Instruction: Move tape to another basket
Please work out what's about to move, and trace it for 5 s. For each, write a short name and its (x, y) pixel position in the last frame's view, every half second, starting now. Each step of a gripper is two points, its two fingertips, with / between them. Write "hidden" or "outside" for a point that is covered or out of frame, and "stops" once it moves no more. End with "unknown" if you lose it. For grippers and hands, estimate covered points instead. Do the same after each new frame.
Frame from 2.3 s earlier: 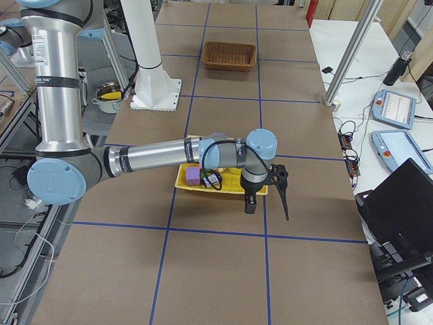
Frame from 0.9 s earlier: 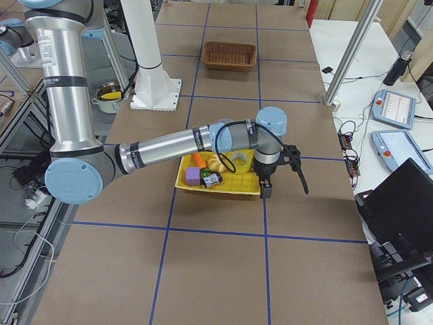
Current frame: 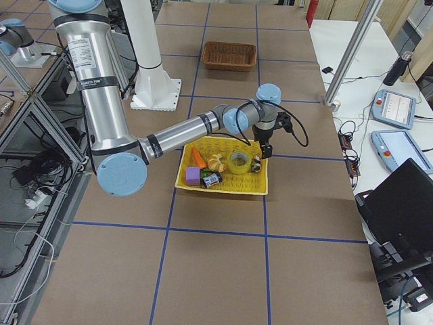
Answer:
yellow tape roll: (238, 162) (238, 162) (238, 162) (239, 160) (248, 141) (257, 121) (258, 99) (252, 74) (244, 53) (230, 44) (218, 36)
right gripper: (267, 157)/(265, 152) (257, 168)/(255, 162) (252, 170)/(250, 165) (249, 168)/(248, 164) (257, 148)/(255, 145) (265, 128)/(262, 125) (265, 105)/(262, 103) (257, 78)/(253, 77) (248, 55)/(244, 54) (232, 47)/(230, 44) (219, 40)/(218, 35)
left gripper: outside outside outside outside outside outside outside outside (249, 12)/(248, 8) (233, 19)/(233, 14) (220, 24)/(221, 17)

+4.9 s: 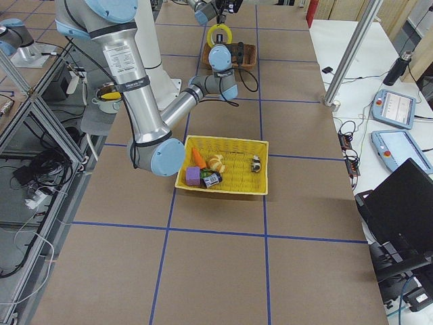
yellow tape roll: (219, 36) (214, 34) (210, 32) (210, 31) (212, 30) (223, 29) (234, 29) (235, 32) (231, 39) (231, 53) (228, 57)
right gripper: (220, 40)/(219, 35) (215, 39)/(214, 34) (211, 38)/(211, 32) (212, 38)/(212, 29) (220, 49)/(220, 38) (249, 92)/(249, 83) (278, 134)/(277, 128) (281, 167)/(281, 161) (269, 191)/(271, 186) (256, 203)/(261, 199) (251, 208)/(258, 205)
left gripper: (221, 24)/(221, 18) (217, 24)/(218, 17) (215, 24)/(216, 17) (214, 24)/(215, 18) (216, 24)/(217, 20) (225, 26)/(225, 22) (235, 28)/(234, 25) (234, 34)/(234, 30) (230, 42)/(230, 38) (231, 53)/(231, 49) (238, 46)/(238, 42)

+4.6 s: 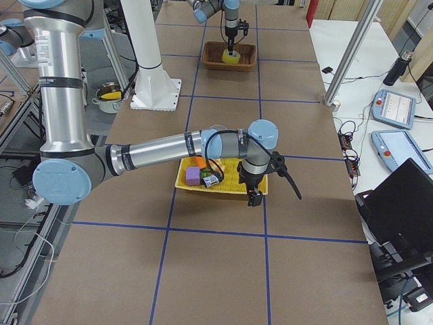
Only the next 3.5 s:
right gripper: (252, 206)/(259, 202) (250, 208)/(258, 205) (247, 213)/(254, 210) (243, 218)/(250, 215) (242, 219)/(249, 216) stops
left gripper: (231, 56)/(231, 52) (241, 43)/(241, 39) outside outside outside outside outside outside

